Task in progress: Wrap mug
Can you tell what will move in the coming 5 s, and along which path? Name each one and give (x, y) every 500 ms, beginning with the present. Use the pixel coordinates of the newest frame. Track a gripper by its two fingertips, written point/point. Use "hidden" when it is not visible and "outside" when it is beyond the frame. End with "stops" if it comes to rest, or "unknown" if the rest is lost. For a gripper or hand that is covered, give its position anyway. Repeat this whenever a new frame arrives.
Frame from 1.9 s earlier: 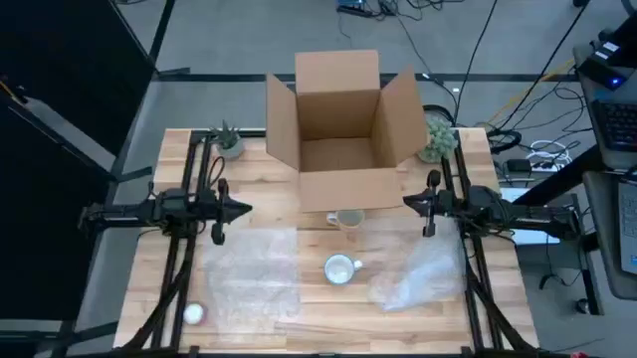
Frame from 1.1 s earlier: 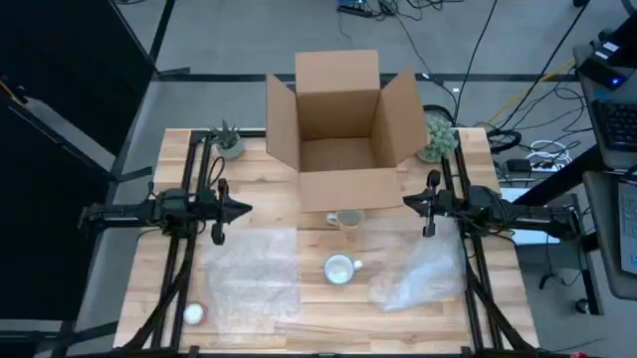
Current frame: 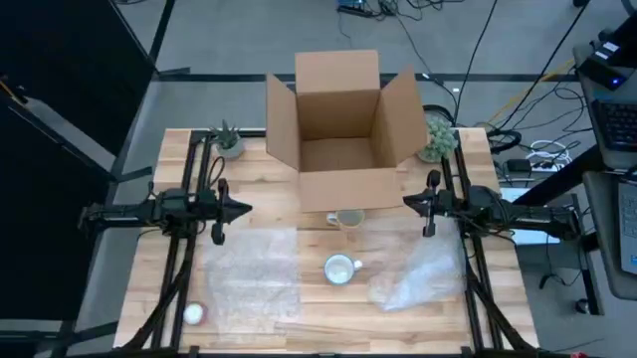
clear bubble wrap sheet: (413, 264) (413, 264) (413, 264) (413, 264) (413, 264) (413, 264) (414, 264) (417, 272) (420, 285) (421, 289) (423, 292)
right gripper: (403, 198)/(403, 201) (404, 187)/(404, 190) (407, 197)/(407, 200) (399, 199)/(399, 202) (392, 202)/(392, 206) (395, 203)/(395, 207) (393, 204)/(393, 208) (404, 239)/(405, 243) (426, 297)/(429, 301) (422, 297)/(428, 305) (419, 297)/(426, 308)

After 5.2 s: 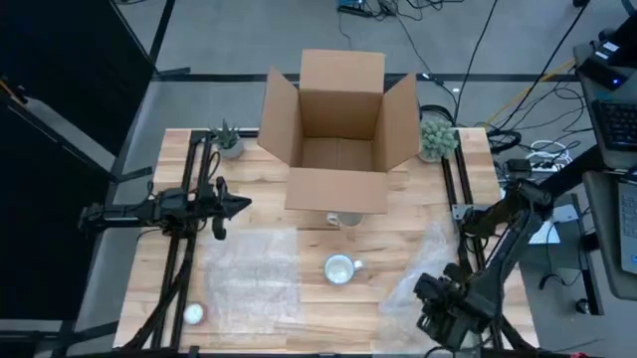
clear bubble wrap sheet: (423, 293) (425, 297) (427, 304) (427, 307) (428, 310) (410, 305) (391, 300) (371, 278) (362, 275) (358, 276) (353, 276)
left gripper: (252, 200)/(252, 203) (252, 200)/(252, 202) (252, 200)/(252, 202) (252, 200)/(252, 202) (252, 200)/(252, 202) (262, 199)/(262, 201) (272, 198)/(272, 201) (303, 220)/(303, 223) (310, 248)/(306, 259) (314, 243)/(312, 254) (319, 238)/(318, 250)
right gripper: (417, 297)/(426, 309) (408, 306)/(416, 315) (412, 314)/(415, 318) (410, 304)/(413, 308) (406, 297)/(408, 301) (398, 287)/(398, 291) (389, 277)/(388, 280) (371, 267)/(370, 271) (367, 266)/(366, 270) (365, 271)/(364, 274) (363, 275)/(362, 278)

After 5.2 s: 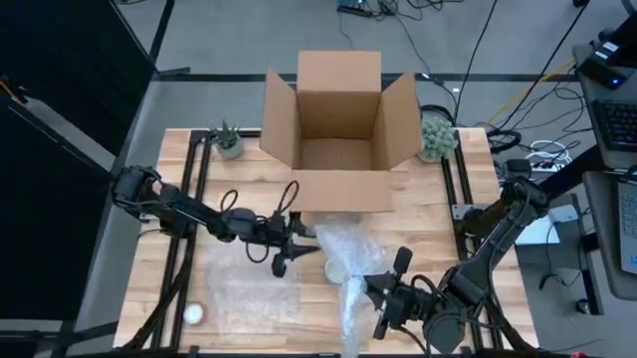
clear bubble wrap sheet: (351, 276) (349, 276) (348, 276) (351, 286) (354, 293) (354, 288) (354, 288) (354, 290) (351, 294) (336, 291) (317, 288)
left gripper: (320, 237)/(320, 249) (316, 232)/(317, 245) (319, 235)/(320, 243) (313, 255)/(313, 258) (301, 266)/(300, 269) (305, 259)/(305, 265) (322, 256)/(323, 267) (334, 255)/(333, 268) (339, 262)/(339, 267) (313, 265)/(313, 268) (281, 268)/(280, 271)
right gripper: (362, 276)/(361, 279) (360, 280)/(359, 284) (358, 282)/(359, 291) (368, 277)/(371, 292) (377, 270)/(381, 289) (375, 268)/(378, 288) (374, 270)/(377, 288) (374, 270)/(377, 289) (370, 273)/(373, 292) (366, 285)/(370, 303) (361, 300)/(367, 316)

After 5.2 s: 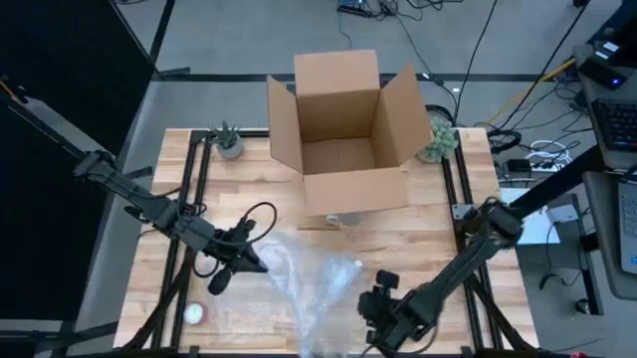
clear bubble wrap sheet: (310, 286) (316, 284) (318, 288) (320, 293) (323, 296) (326, 298) (331, 301) stops
white mug with blue rim: (340, 268) (340, 268) (340, 268) (340, 268) (340, 268) (340, 268) (340, 268) (340, 268) (343, 266) (359, 249) (386, 231)
left gripper: (268, 268)/(267, 271) (266, 266)/(265, 269) (263, 262)/(262, 265) (269, 261)/(268, 266) (282, 265)/(280, 271) (283, 270)/(280, 278) (268, 280)/(265, 287) stops
right gripper: (359, 305)/(366, 321) (391, 310)/(398, 323) (392, 310)/(399, 323) (384, 310)/(391, 323) (383, 311)/(390, 324) (379, 297)/(385, 311) (369, 260)/(373, 276) (356, 257)/(358, 270) (355, 259)/(356, 264) (371, 243)/(372, 248) (396, 226)/(397, 231)

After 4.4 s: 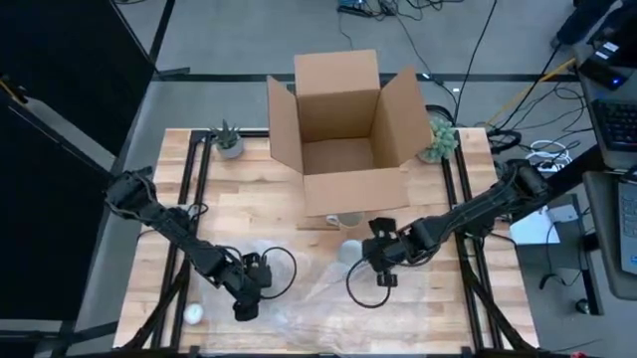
clear bubble wrap sheet: (334, 299) (335, 300) (335, 300) (336, 300) (337, 299) (339, 297) (342, 293) (348, 291) (352, 293) stops
white mug with blue rim: (351, 254) (383, 233) (393, 225) (390, 225) (390, 225) (390, 225) (390, 225) (390, 225) (390, 225) (390, 225) hidden
right gripper: (364, 248)/(365, 253) (394, 228)/(395, 233) (402, 221)/(405, 227) (401, 229)/(405, 238) (408, 262)/(413, 272) (413, 290)/(418, 299) (412, 300)/(415, 305) (416, 300)/(419, 304) (410, 285)/(416, 293) (393, 253)/(398, 265) (385, 232)/(388, 241)

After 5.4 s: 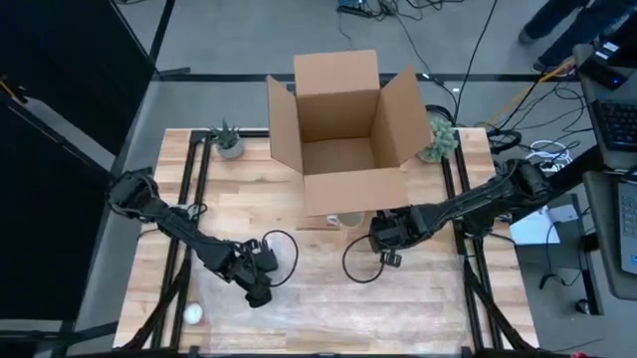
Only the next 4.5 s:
clear bubble wrap sheet: (352, 294) (352, 294) (352, 294) (352, 294) (352, 294) (352, 294) (352, 294) (352, 294) (351, 294) (339, 293)
right gripper: (384, 225)/(386, 231) (365, 258)/(367, 263) (349, 285)/(351, 290) (347, 285)/(349, 291) (354, 282)/(359, 295) (386, 288)/(392, 301) (414, 300)/(419, 309) (441, 312)/(446, 318) (438, 312)/(440, 316) (403, 298)/(404, 302)

